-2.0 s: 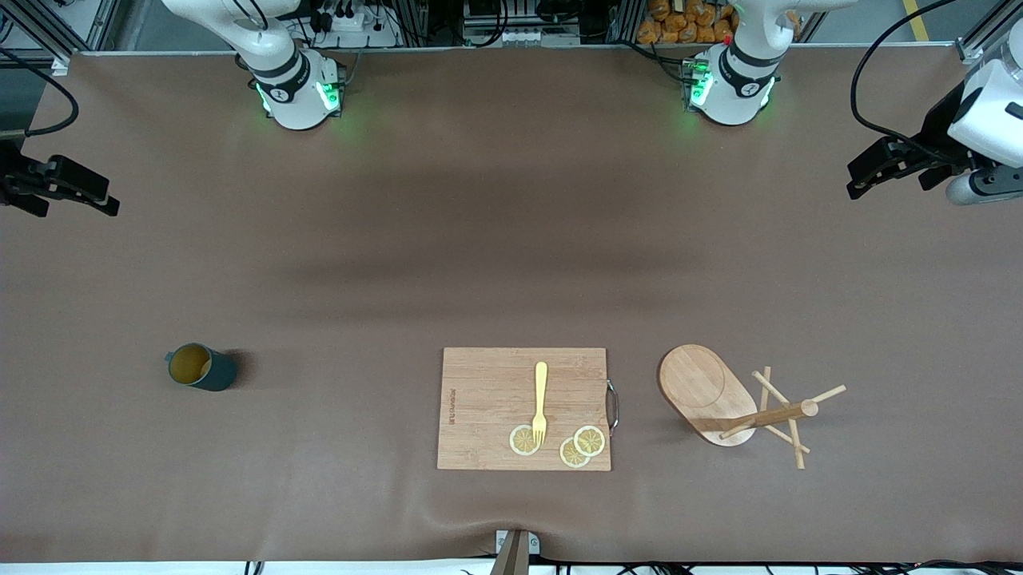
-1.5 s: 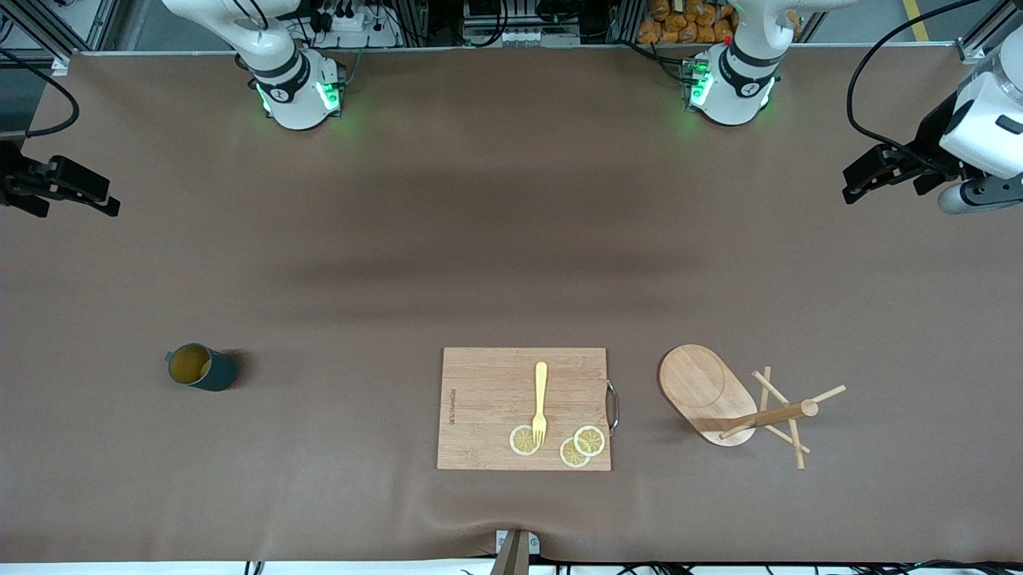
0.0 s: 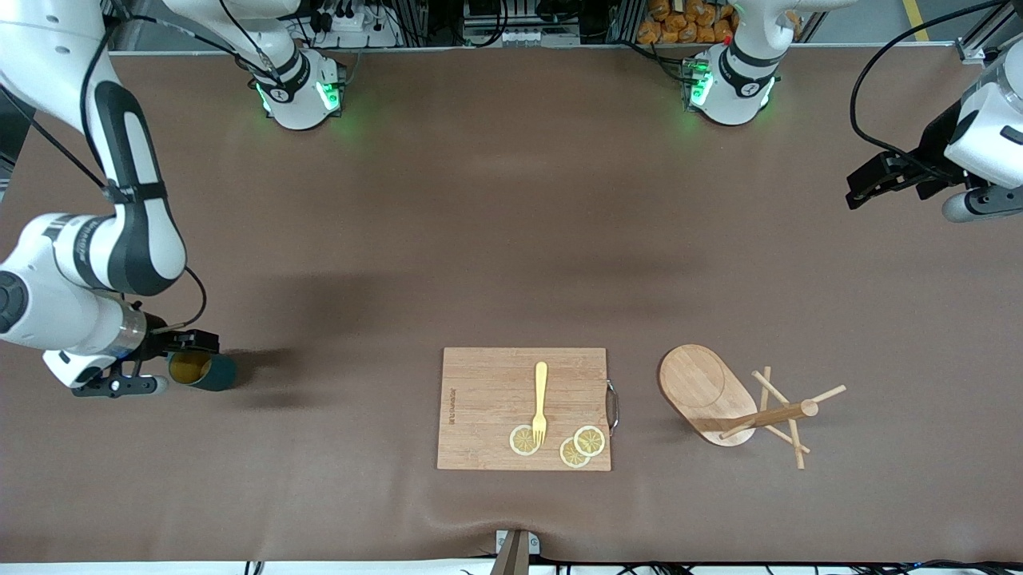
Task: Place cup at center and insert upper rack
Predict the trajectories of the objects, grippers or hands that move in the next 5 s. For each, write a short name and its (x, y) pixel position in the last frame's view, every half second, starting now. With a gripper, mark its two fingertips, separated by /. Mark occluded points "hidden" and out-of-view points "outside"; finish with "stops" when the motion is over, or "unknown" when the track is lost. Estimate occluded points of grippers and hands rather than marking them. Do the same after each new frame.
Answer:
dark teal mug: (201, 367) (201, 367) (201, 367) (203, 367) (211, 368) (256, 360) (315, 339) hidden hidden hidden hidden
robot's right gripper: (165, 351)/(212, 348) (178, 359)/(224, 356) (188, 362)/(232, 359) (205, 364)/(227, 361) (216, 362)/(218, 361) (262, 357)/(264, 357) (353, 323)/(355, 323) (449, 278)/(451, 278) (500, 240)/(503, 241) (518, 224)/(520, 224) (525, 223)/(527, 223)

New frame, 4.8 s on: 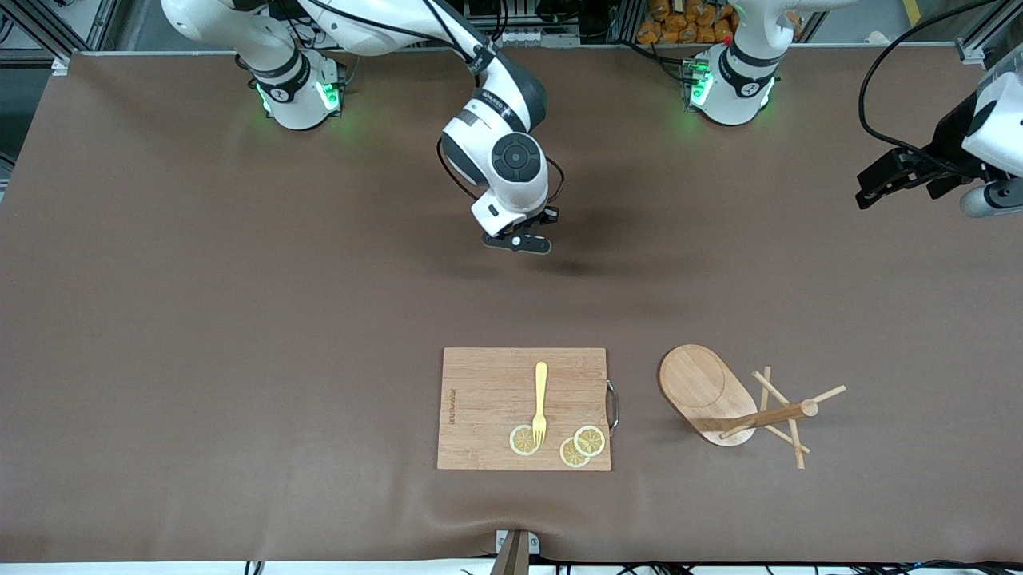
robot's left gripper: (861, 204)/(926, 194) (856, 207)/(920, 198) (841, 205)/(906, 197) (847, 205)/(912, 197) (849, 204)/(914, 195) (843, 192)/(908, 180) (811, 173)/(876, 158) (725, 152)/(787, 128) (641, 139)/(692, 106) (551, 134)/(590, 98) (494, 134)/(527, 105)
robot's right gripper: (525, 222)/(527, 223) (525, 227)/(527, 227) (524, 228)/(526, 229) (515, 228)/(534, 230) (502, 234)/(542, 241) (497, 234)/(536, 241) (397, 264)/(447, 267) (262, 280)/(313, 285) (131, 288)/(182, 290) (49, 279)/(111, 276) (42, 259)/(106, 256)

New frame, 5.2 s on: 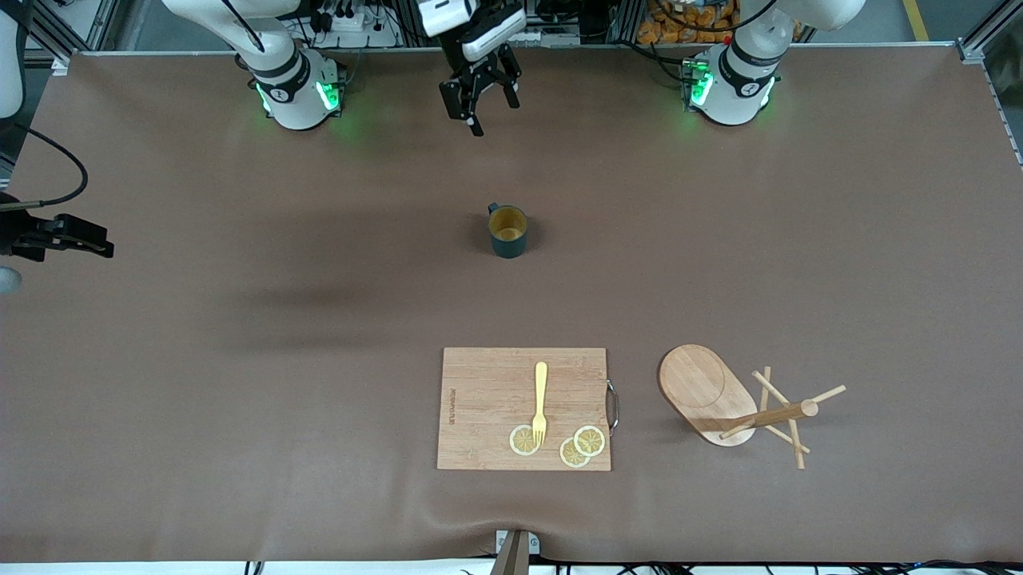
robot's left gripper: (480, 135)/(513, 109) (469, 163)/(501, 140) (459, 162)/(493, 143) (459, 184)/(495, 166) (458, 195)/(495, 179) (462, 198)/(498, 182) (470, 207)/(505, 192) (474, 213)/(508, 198) (483, 221)/(510, 208) (488, 229)/(510, 218) (492, 231)/(506, 225)
robot's right gripper: (45, 255)/(108, 251) (52, 255)/(115, 251) (55, 255)/(118, 251) (60, 256)/(123, 251) stops

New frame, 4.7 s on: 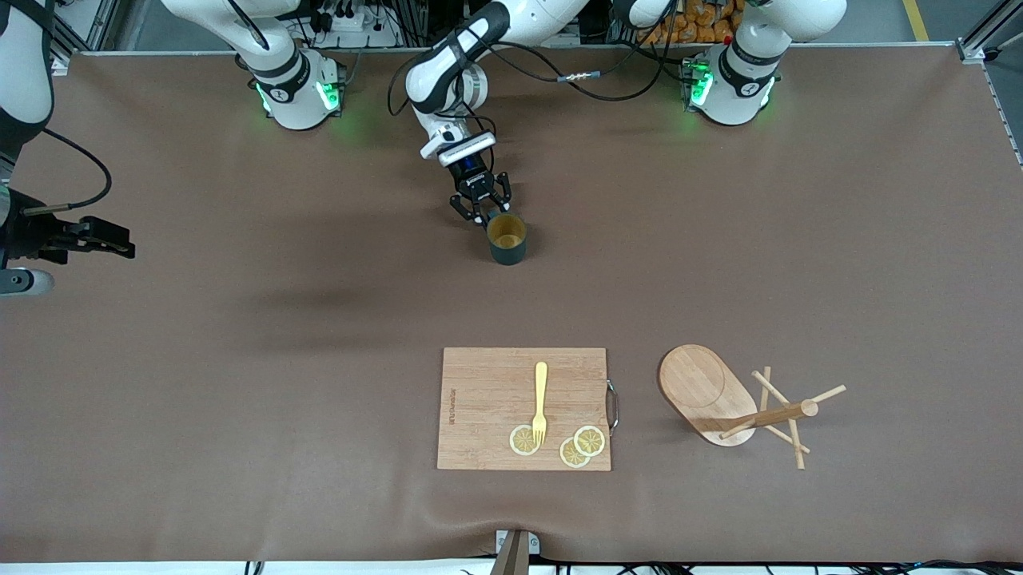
dark teal mug: (507, 238) (502, 238) (498, 238) (494, 229) (490, 217) (486, 205) (494, 194) (522, 196) (565, 208) (637, 238) (694, 268)
robot's left gripper: (489, 231)/(508, 222) (494, 230)/(502, 226) (486, 228)/(494, 224) (477, 218)/(485, 214) (468, 204)/(476, 200) (465, 195)/(473, 190) (475, 178)/(483, 171) (502, 168)/(509, 161) (551, 188)/(559, 180) (634, 219)/(641, 210) (701, 254)/(709, 245)
robot's right gripper: (67, 257)/(129, 252) (67, 257)/(129, 252) (74, 257)/(134, 256) (80, 256)/(138, 257) (76, 245)/(135, 245) (59, 210)/(120, 211) (38, 186)/(103, 189) (40, 175)/(105, 181) stops

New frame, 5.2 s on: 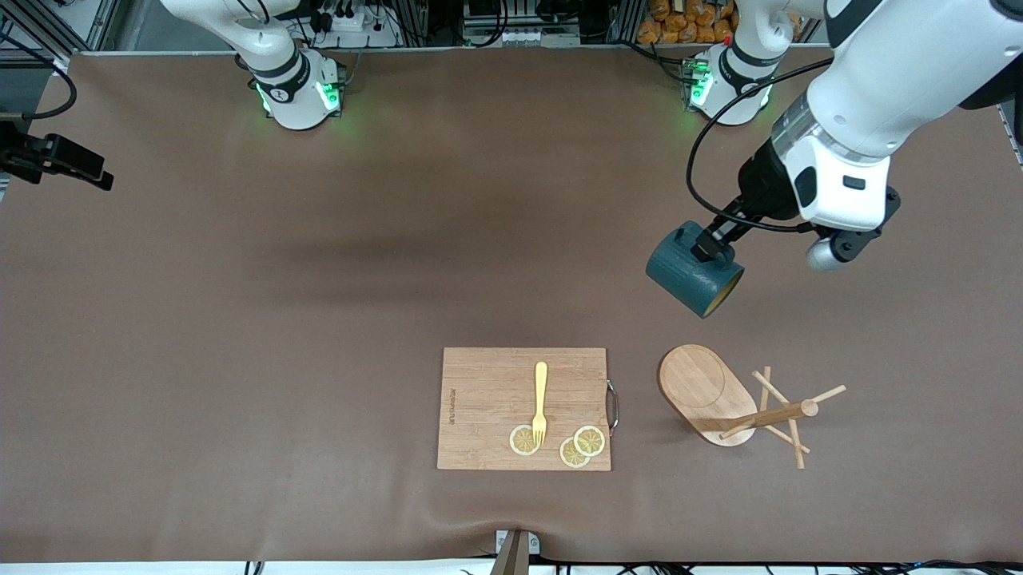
dark teal mug: (695, 270) (697, 281) (705, 306) (711, 325) (723, 338) (732, 348) (738, 354) (742, 358) (748, 363) (757, 369) (762, 374)
robot's left gripper: (697, 255)/(706, 247) (705, 268)/(712, 260) (719, 296)/(724, 287) (725, 318)/(728, 308) (748, 337)/(751, 327) (749, 344)/(751, 333) (759, 353)/(760, 342) (761, 354)/(762, 344) (773, 361)/(772, 350) (780, 366)/(779, 355) (786, 371)/(785, 360)

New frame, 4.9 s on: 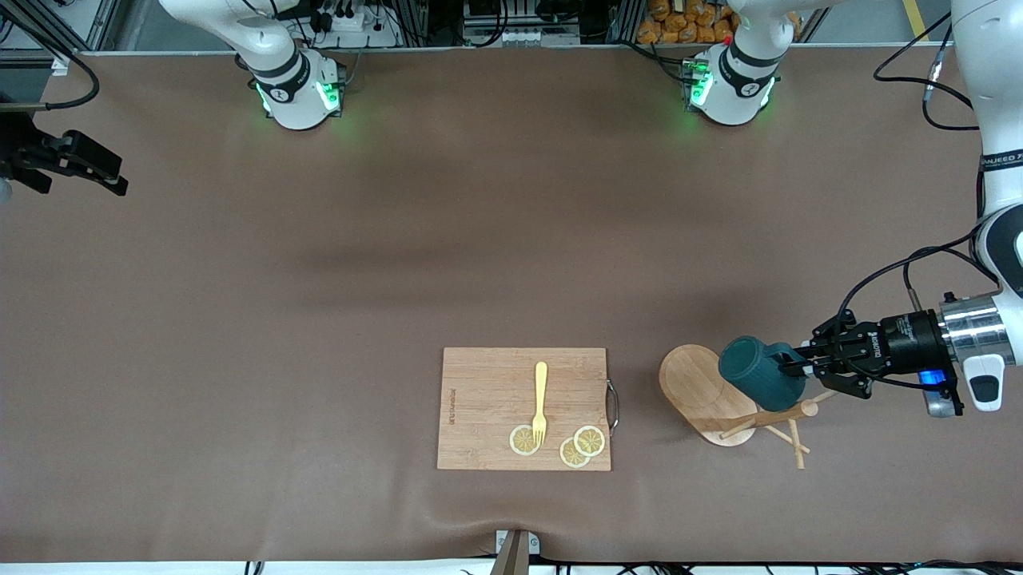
robot's left gripper: (786, 370)/(785, 359) (784, 374)/(784, 363) (784, 377)/(783, 366) (788, 390)/(784, 362) (801, 403)/(793, 354) (810, 405)/(801, 354) (830, 398)/(819, 348) (834, 358)/(839, 314) (832, 308)/(862, 272) (862, 280)/(911, 257) (850, 257)/(915, 241)

